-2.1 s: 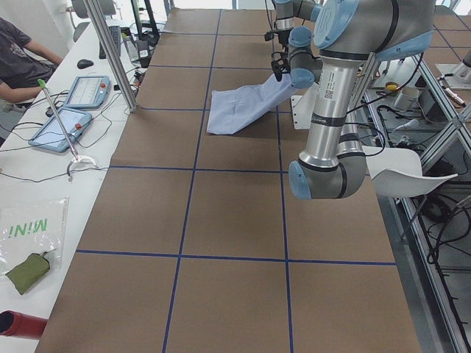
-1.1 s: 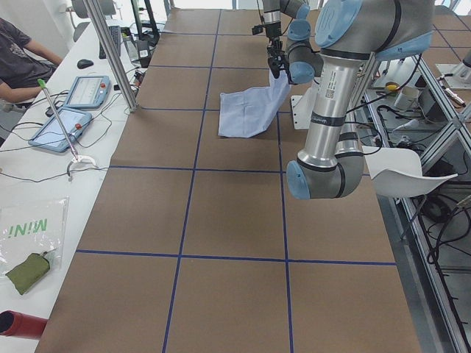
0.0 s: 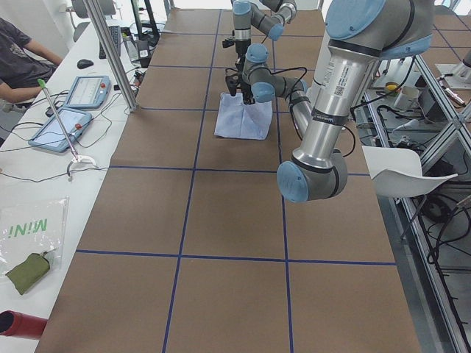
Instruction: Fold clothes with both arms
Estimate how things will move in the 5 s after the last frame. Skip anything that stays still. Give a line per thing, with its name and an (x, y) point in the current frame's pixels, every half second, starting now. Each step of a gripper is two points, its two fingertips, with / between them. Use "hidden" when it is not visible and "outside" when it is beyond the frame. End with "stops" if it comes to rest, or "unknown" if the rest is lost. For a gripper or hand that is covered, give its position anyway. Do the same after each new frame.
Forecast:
robot's left gripper: (245, 103)/(245, 103) (237, 113)/(237, 113) (232, 119)/(232, 119) (229, 123)/(229, 122) (223, 128)/(219, 116) (217, 133)/(212, 117) (215, 137)/(210, 121) (215, 137)/(211, 121) (215, 137)/(210, 121) (197, 147)/(197, 129) (166, 172)/(174, 154)
robot's right gripper: (244, 79)/(245, 78) (237, 85)/(237, 85) (231, 92)/(232, 92) (229, 95)/(229, 94) (222, 92)/(228, 88) (226, 94)/(232, 88) (232, 106)/(234, 98) (220, 105)/(220, 96) (207, 97)/(207, 87) (195, 68)/(195, 59) (197, 37)/(195, 29)

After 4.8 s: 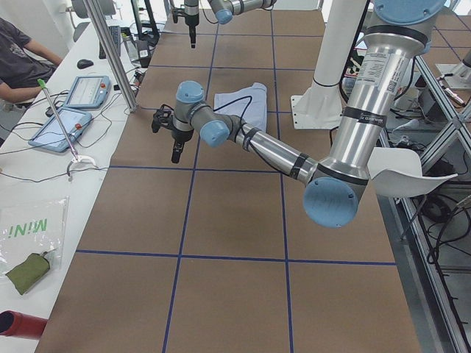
robot's left gripper: (176, 161)/(181, 144) (160, 194)/(170, 173) (170, 220)/(180, 198) (180, 245)/(188, 221) (193, 257)/(200, 233) stops
robot's right gripper: (194, 49)/(194, 40) (206, 22)/(203, 15) (222, 12)/(220, 6) (228, 9)/(227, 2) (230, 11)/(231, 4) (233, 9)/(235, 3) (235, 8)/(237, 3) stops

